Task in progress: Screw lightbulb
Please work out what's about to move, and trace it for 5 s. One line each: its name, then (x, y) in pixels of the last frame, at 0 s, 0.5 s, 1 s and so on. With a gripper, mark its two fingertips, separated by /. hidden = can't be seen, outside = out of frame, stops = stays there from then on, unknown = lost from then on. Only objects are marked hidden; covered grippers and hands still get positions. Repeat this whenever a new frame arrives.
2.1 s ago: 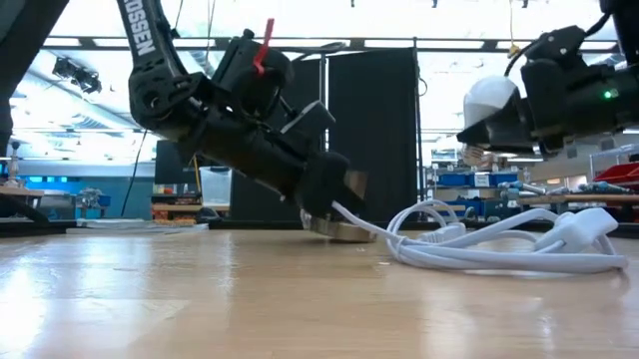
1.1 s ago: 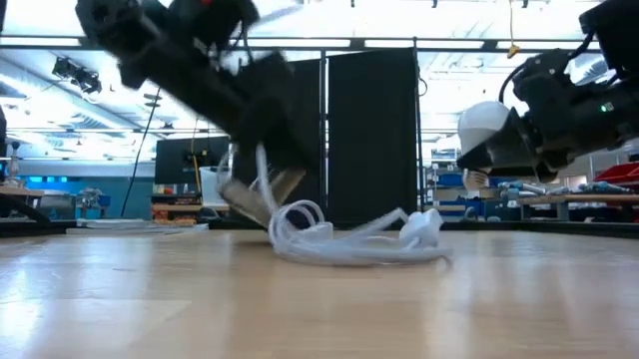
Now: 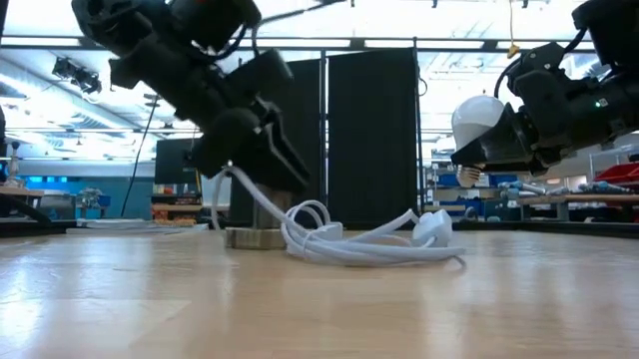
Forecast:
white lightbulb: (478, 138) (478, 152) (478, 194) (467, 209) (467, 218) (471, 218) (471, 218) (475, 217) (475, 217) (470, 217) (468, 218)
metal lamp base: (268, 212) (304, 211) (308, 211) (307, 211) (307, 211) (307, 211) (300, 211) (293, 204) (299, 200) (312, 202) (321, 203)
coiled white power cord: (363, 236) (389, 237) (397, 237) (397, 237) (397, 237) (397, 237) (391, 238) (387, 237) (400, 235) (421, 234) (433, 233)
robot's left gripper: (306, 174)/(305, 188) (338, 169)/(340, 192) (339, 167)/(343, 189) (334, 173)/(337, 195) (334, 173)/(338, 194) (330, 171)/(338, 191) (334, 169)/(340, 188) (336, 138)/(322, 182) (345, 45)/(354, 85) (328, 102)/(343, 128) (332, 137)/(351, 147)
robot's right gripper: (451, 158)/(455, 165) (454, 170)/(457, 180) (464, 220)/(472, 231) (470, 233)/(478, 246) (484, 223)/(495, 239) (480, 203)/(490, 216) (451, 111)/(453, 132) (423, 81)/(417, 111) (403, 82)/(399, 112) (404, 133)/(397, 152) (391, 112)/(387, 130)

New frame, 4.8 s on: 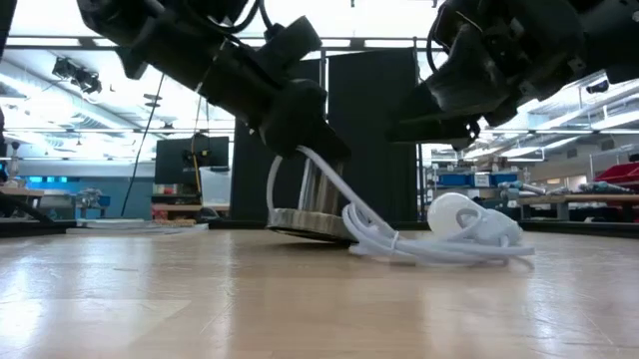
coiled white power cord: (433, 233) (433, 232) (435, 232) (442, 232) stops
robot's left gripper: (332, 141)/(350, 151) (328, 134)/(349, 142) (326, 135)/(349, 141) (328, 133)/(352, 134) (325, 101)/(346, 96) (300, 40)/(297, 12) (247, 58)/(226, 27) (187, 118)/(167, 100) (152, 170)/(132, 156) (123, 227)/(104, 223) (133, 161)/(102, 149)
robot's right gripper: (390, 120)/(385, 139) (378, 101)/(378, 120) (312, 145)/(324, 150) (329, 193)/(329, 193) (335, 199)/(339, 199) (437, 88)/(416, 106) outside/(525, 15) (614, 12)/(563, 45) (624, 12)/(572, 50) outside/(573, 27) outside/(582, 13)

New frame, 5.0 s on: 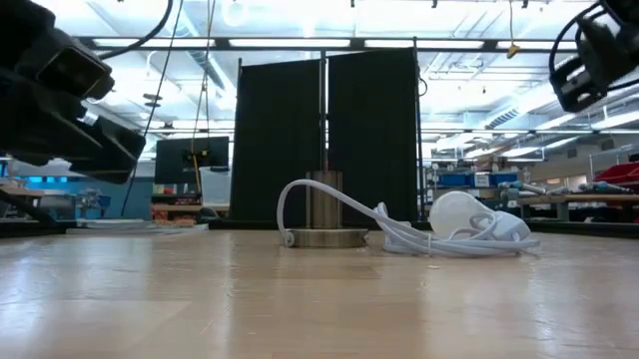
robot's left gripper: (133, 161)/(102, 149) (121, 144)/(81, 129) (114, 181)/(81, 165) (124, 127)/(91, 104) (116, 19)/outside (103, 49)/(68, 17) (102, 60)/(68, 31) (116, 59)/(87, 31) (117, 40)/(87, 10) stops
robot's right gripper: outside/(582, 13) outside/(596, 78) outside/(600, 43) outside/(601, 43) outside/(602, 42) (616, 24)/(573, 55) (595, 32)/(559, 61) stops

